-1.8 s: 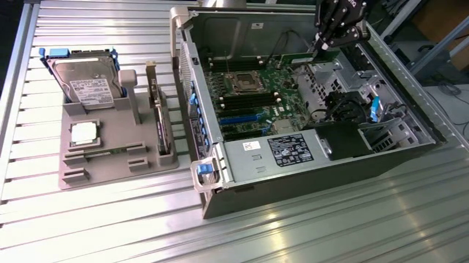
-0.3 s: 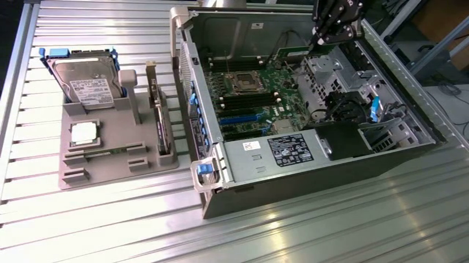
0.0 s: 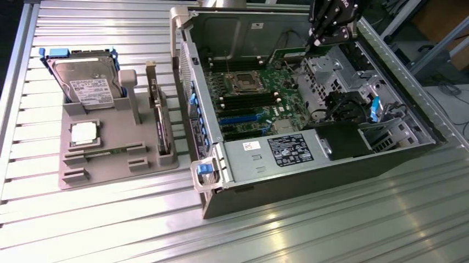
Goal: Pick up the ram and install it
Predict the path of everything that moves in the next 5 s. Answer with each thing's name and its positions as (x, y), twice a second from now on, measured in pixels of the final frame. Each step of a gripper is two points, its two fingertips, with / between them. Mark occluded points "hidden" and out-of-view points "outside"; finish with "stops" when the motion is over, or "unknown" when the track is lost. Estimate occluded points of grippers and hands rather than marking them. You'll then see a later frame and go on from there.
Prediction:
green RAM stick: (300, 53) (293, 57) (288, 60) (283, 63) (278, 66) (273, 70) (271, 73) (269, 76) (267, 79) (265, 82) (266, 84)
gripper: (311, 41)/(312, 42) (303, 45)/(304, 46) (298, 49)/(298, 50) (294, 52)/(294, 53) (287, 57)/(288, 58) (283, 60)/(284, 61) (280, 63)/(280, 64) (276, 66)/(277, 67) (273, 70)/(273, 71) stops

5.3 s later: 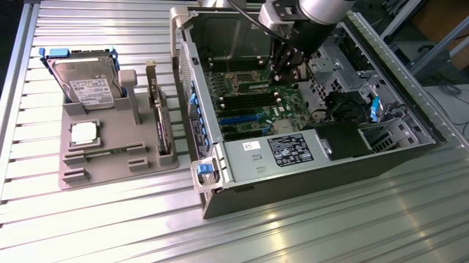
green RAM stick: (266, 85) (267, 90) (269, 95) (271, 100) (273, 106) (275, 110) (272, 105) (269, 103) (267, 104) (265, 107) (263, 108)
gripper: (273, 75)/(273, 76) (273, 78)/(274, 78) (275, 83)/(275, 84) (278, 92)/(278, 93) (280, 96)/(280, 97) (280, 100)/(281, 101) (277, 94)/(277, 95) (275, 92)/(275, 93) (273, 93)/(273, 94) (271, 96)/(271, 97) (269, 98)/(269, 99)

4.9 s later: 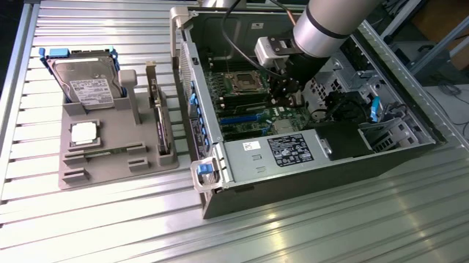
green RAM stick: (263, 108) (262, 110) (260, 110) (259, 107) (257, 104) (256, 103) (255, 101) stops
gripper: (269, 97)/(269, 98) (268, 99)/(268, 100) (267, 100)/(267, 101) (266, 99)/(267, 100) (265, 95)/(265, 96) (264, 91)/(264, 92) stops

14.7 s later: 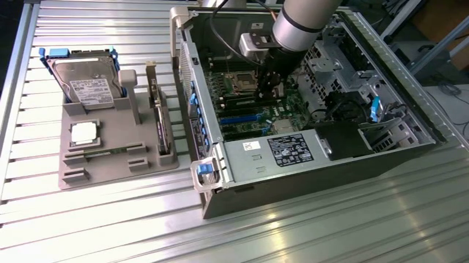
gripper: (258, 92)/(259, 93) (259, 92)/(259, 93) (258, 92)/(258, 93) (258, 91)/(259, 95) (260, 85)/(260, 85) (271, 85)/(271, 85) (289, 83)/(289, 83) (299, 76)/(299, 76) (305, 73)/(305, 73) (304, 73)/(304, 73) (289, 78)/(289, 78)

